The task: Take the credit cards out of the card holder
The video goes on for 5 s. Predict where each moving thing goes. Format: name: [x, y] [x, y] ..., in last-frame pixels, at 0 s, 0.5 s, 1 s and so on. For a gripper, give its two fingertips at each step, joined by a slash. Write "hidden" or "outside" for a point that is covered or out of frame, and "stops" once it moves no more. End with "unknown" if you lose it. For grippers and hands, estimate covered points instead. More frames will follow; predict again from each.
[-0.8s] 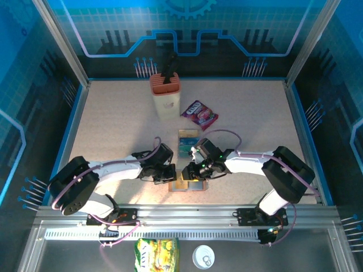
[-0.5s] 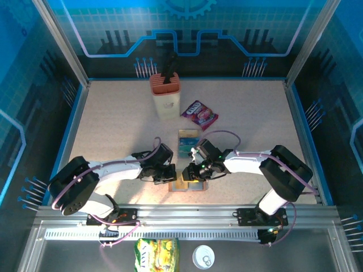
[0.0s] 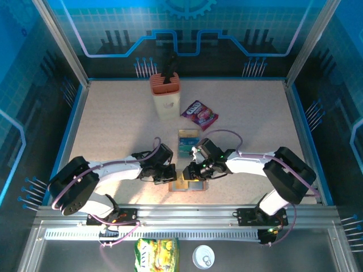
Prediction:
yellow credit card: [180, 181] [180, 180] [182, 180] [191, 168] [194, 149] [190, 134] stops
robot's left gripper: [175, 180]/[175, 180] [175, 180]/[175, 180] [173, 181]/[173, 181] [173, 181]/[173, 181] [174, 177]/[176, 177] [167, 177]/[169, 176] [165, 182]/[166, 182] [167, 180]/[168, 180] [168, 178]/[169, 178] [168, 178]/[168, 178] [169, 181]/[169, 181]
robot's right gripper: [184, 179]/[189, 180] [185, 181]/[188, 181] [187, 180]/[188, 180] [196, 174]/[196, 174] [199, 149]/[199, 149] [192, 129]/[192, 129] [193, 128]/[193, 128] [194, 129]/[195, 125] [193, 138]/[196, 134] [185, 164]/[188, 163] [179, 179]/[184, 179]

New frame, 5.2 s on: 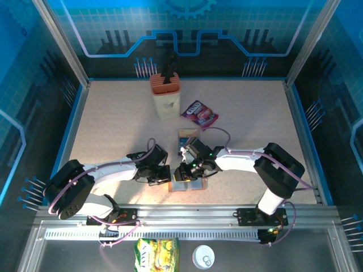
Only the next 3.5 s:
robot's left gripper: [169, 181]/[169, 181] [169, 181]/[169, 181] [168, 181]/[168, 181] [151, 163]/[162, 161] [122, 152]/[142, 147] [110, 142]/[131, 139] [108, 133]/[129, 130] [114, 128]/[133, 126]
robot's right gripper: [176, 181]/[180, 181] [179, 181]/[182, 181] [180, 181]/[184, 181] [185, 159]/[191, 157] [221, 133]/[240, 134] [243, 143]/[262, 143] [240, 126]/[259, 126] [237, 128]/[256, 126]

